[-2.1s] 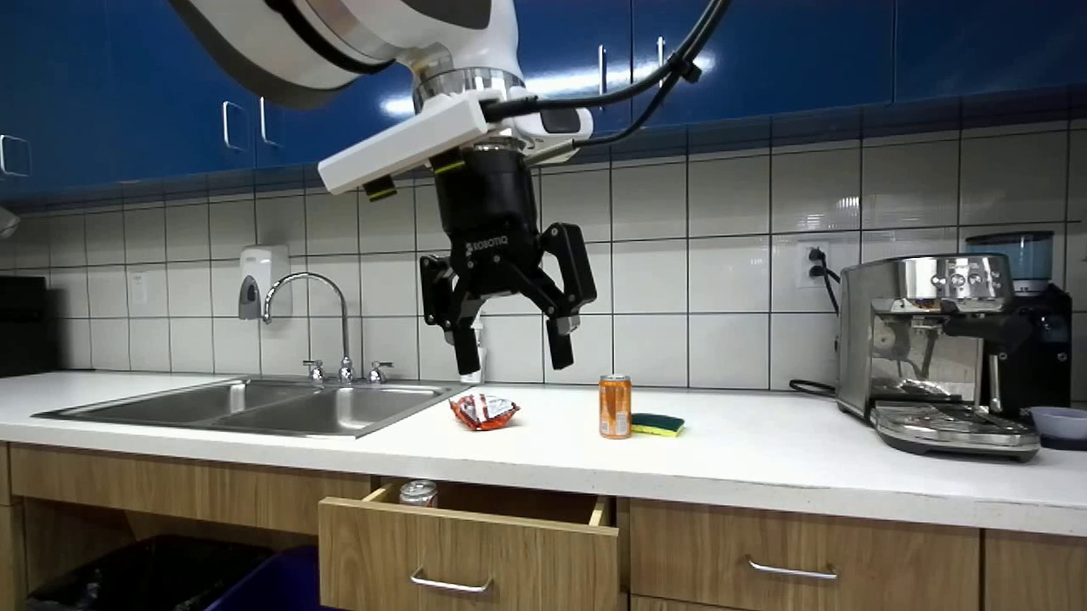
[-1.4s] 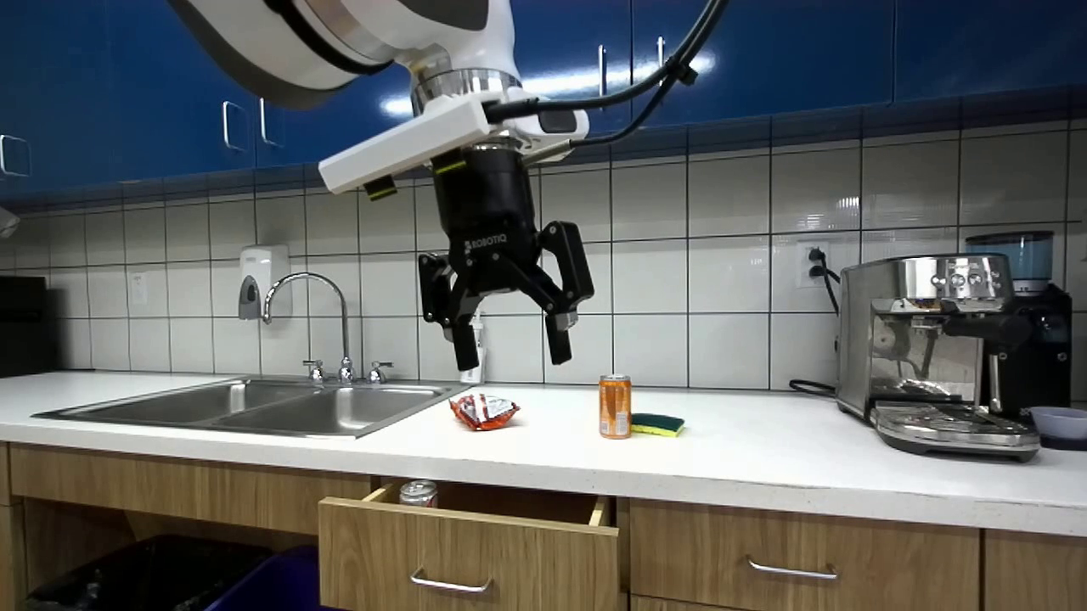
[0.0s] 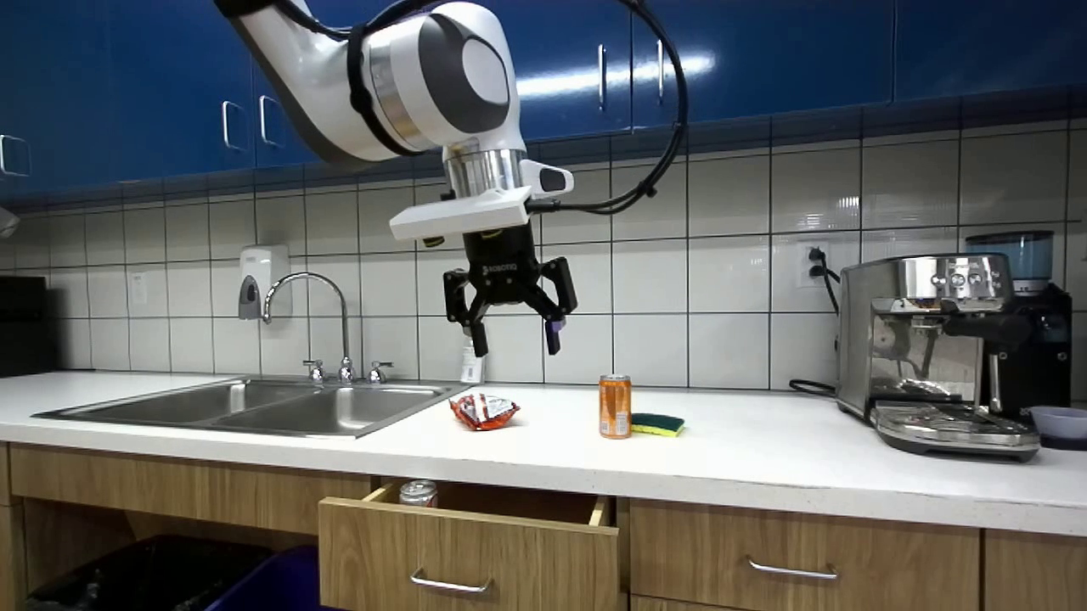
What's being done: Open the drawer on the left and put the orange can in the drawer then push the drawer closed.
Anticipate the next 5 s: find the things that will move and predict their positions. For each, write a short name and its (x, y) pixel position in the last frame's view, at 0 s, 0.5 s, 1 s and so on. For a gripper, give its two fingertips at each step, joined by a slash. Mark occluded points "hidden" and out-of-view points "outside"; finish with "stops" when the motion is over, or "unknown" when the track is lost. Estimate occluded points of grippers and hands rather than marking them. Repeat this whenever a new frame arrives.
gripper: (554, 353)/(485, 357) (554, 372)/(490, 375) (550, 395)/(488, 398) (539, 414)/(478, 416) (540, 440)/(480, 441) (534, 471)/(474, 470) (531, 492)/(471, 490) (535, 506)/(474, 504) (539, 514)/(480, 513) (544, 515)/(486, 513) (545, 520)/(487, 518)

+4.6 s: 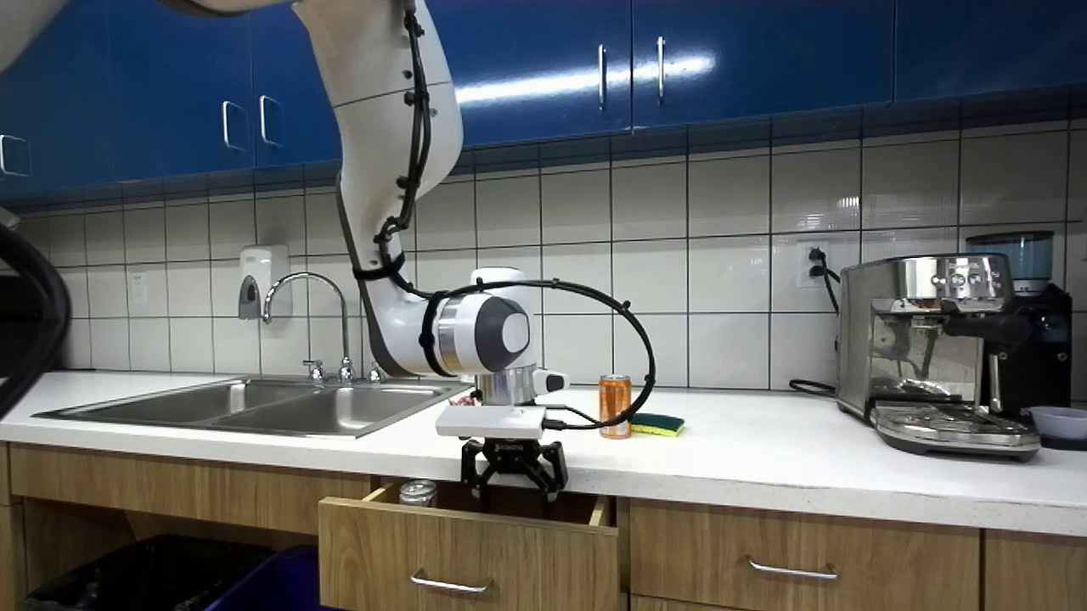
wooden drawer: (470, 545) (470, 545) (470, 545) (467, 546) (462, 549) (455, 552) (447, 555) (439, 558) (432, 560) stops
silver can: (418, 514) (418, 514) (418, 514) (414, 519) (407, 526) (396, 535) (382, 546) (369, 556) (357, 566) (350, 572) (349, 573)
gripper: (545, 516)/(487, 514) (544, 520)/(486, 518) (537, 532)/(478, 529) (533, 536)/(473, 533) (525, 542)/(463, 538) (516, 555)/(452, 548) (503, 574)/(437, 565) (492, 592)/(423, 581) (485, 605)/(414, 593) outside/(410, 602) outside/(408, 606)

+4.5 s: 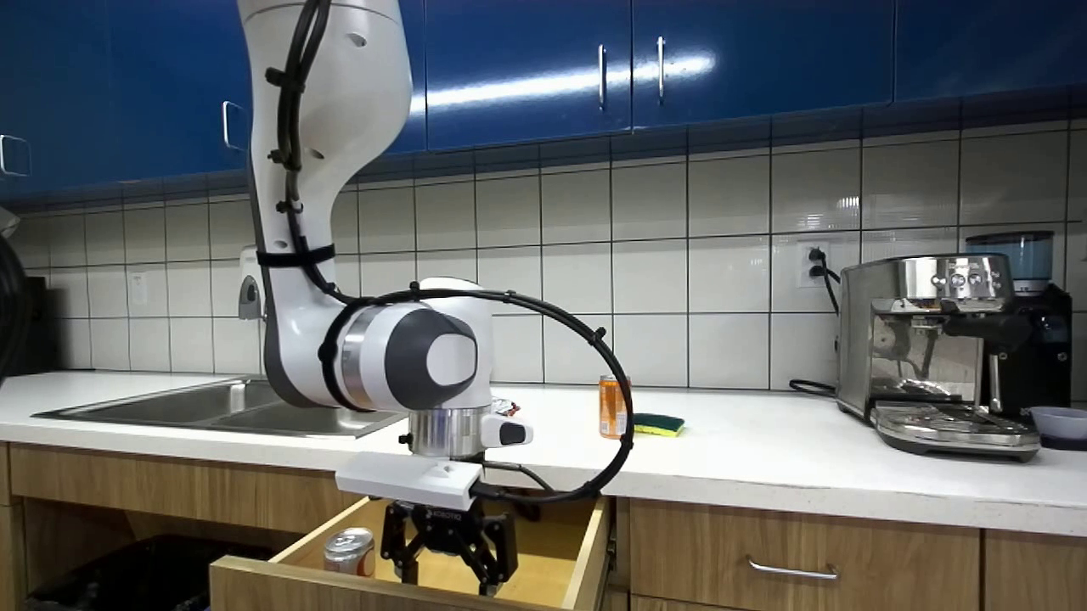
gripper: outside/(410, 602) outside/(408, 606) (490, 609)/(417, 595) (531, 541)/(463, 533) (556, 477)/(491, 475) (597, 422)/(536, 426) (622, 387)/(563, 392) (632, 371)/(577, 373) (643, 367)/(589, 370) stops

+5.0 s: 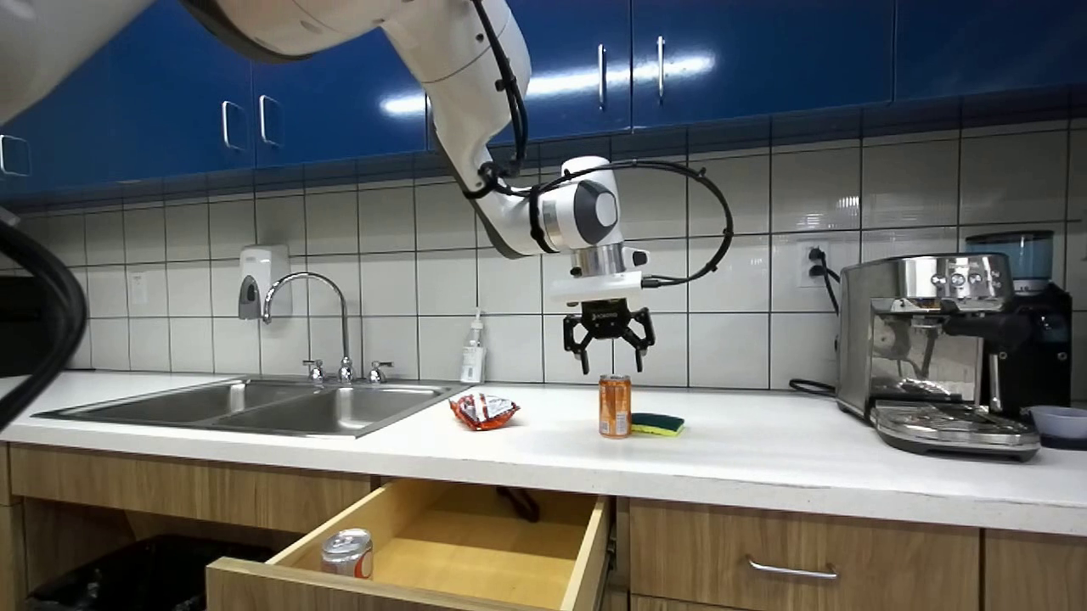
orange can: (615, 406) (615, 406) (615, 406) (615, 406) (615, 405) (615, 404) (615, 402) (599, 396) (583, 390) (565, 393) (546, 393)
gripper: (639, 372)/(589, 375) (639, 378)/(590, 381) (638, 386)/(590, 390) (641, 392)/(592, 396) (641, 398)/(600, 401) (635, 400)/(603, 403) (633, 395)/(601, 397) (624, 379)/(593, 381) (605, 382)/(573, 385) (582, 388)/(550, 391) (565, 387)/(530, 390)

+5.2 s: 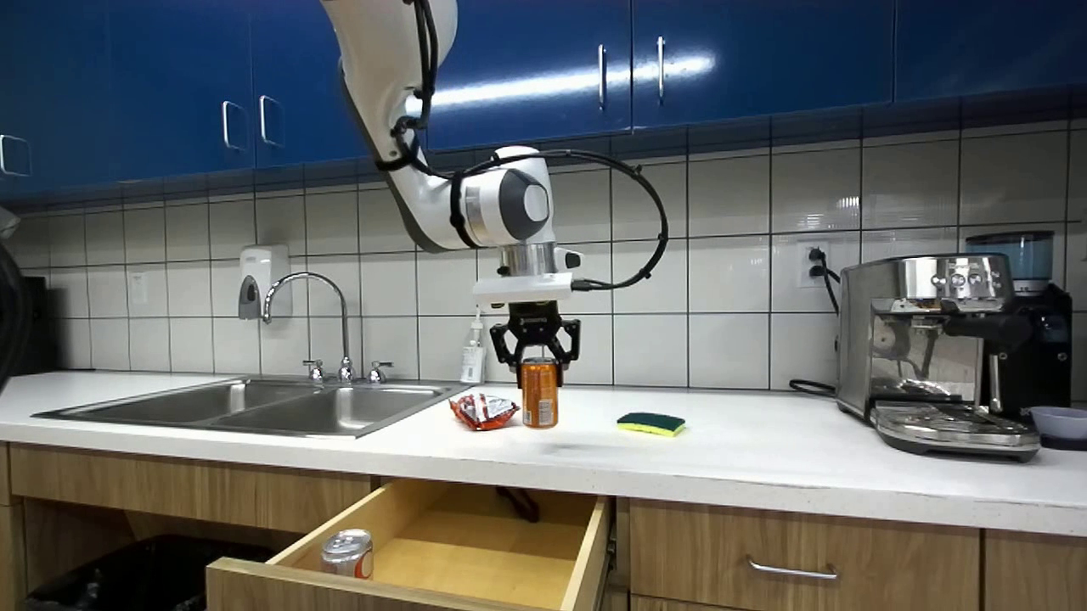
orange can: (538, 392) (524, 406) (513, 430) (508, 456) (499, 482) (498, 506) (504, 524) (516, 530) (524, 541) (525, 554) (523, 555)
gripper: (560, 386)/(524, 388) (547, 399)/(509, 400) (537, 424)/(497, 423) (533, 446)/(491, 447) (525, 472)/(482, 473) (522, 497)/(479, 498) (528, 517)/(485, 516) (540, 523)/(498, 522) (549, 532)/(508, 530) (548, 547)/(509, 545) (546, 546)/(506, 544)

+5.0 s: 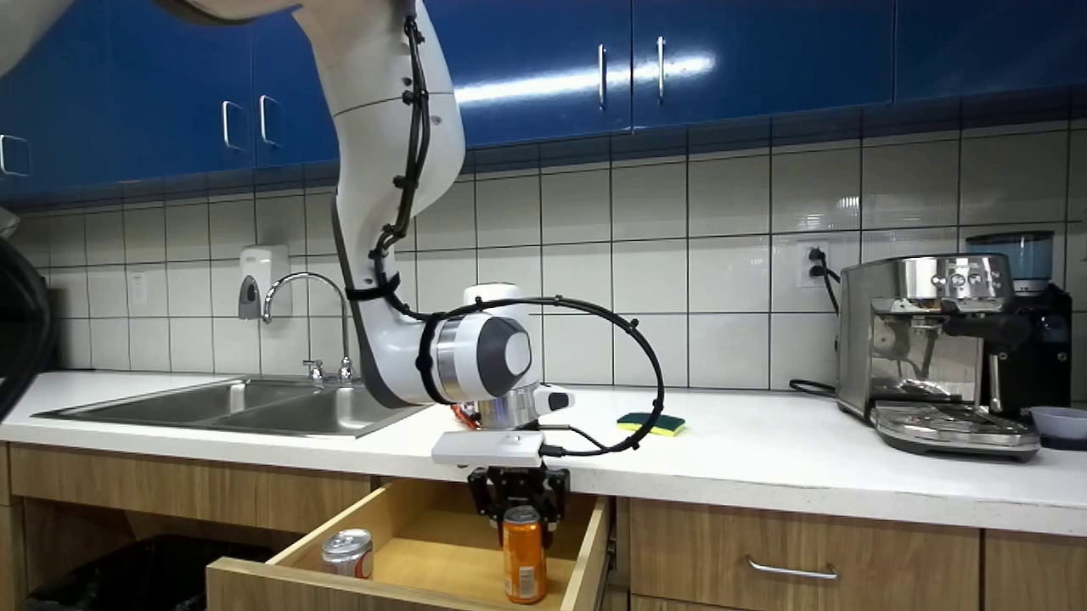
silver can: (348, 574) (348, 574) (348, 574) (348, 574) (348, 574) (348, 574) (348, 574) (348, 574) (349, 574) (350, 574) (367, 560)
gripper: (546, 546)/(506, 544) (555, 531)/(497, 530) (553, 513)/(494, 511) (534, 505)/(471, 502) (508, 521)/(439, 516) (479, 553)/(403, 545) (466, 573)/(389, 560) (453, 599)/(375, 582) outside outside outside

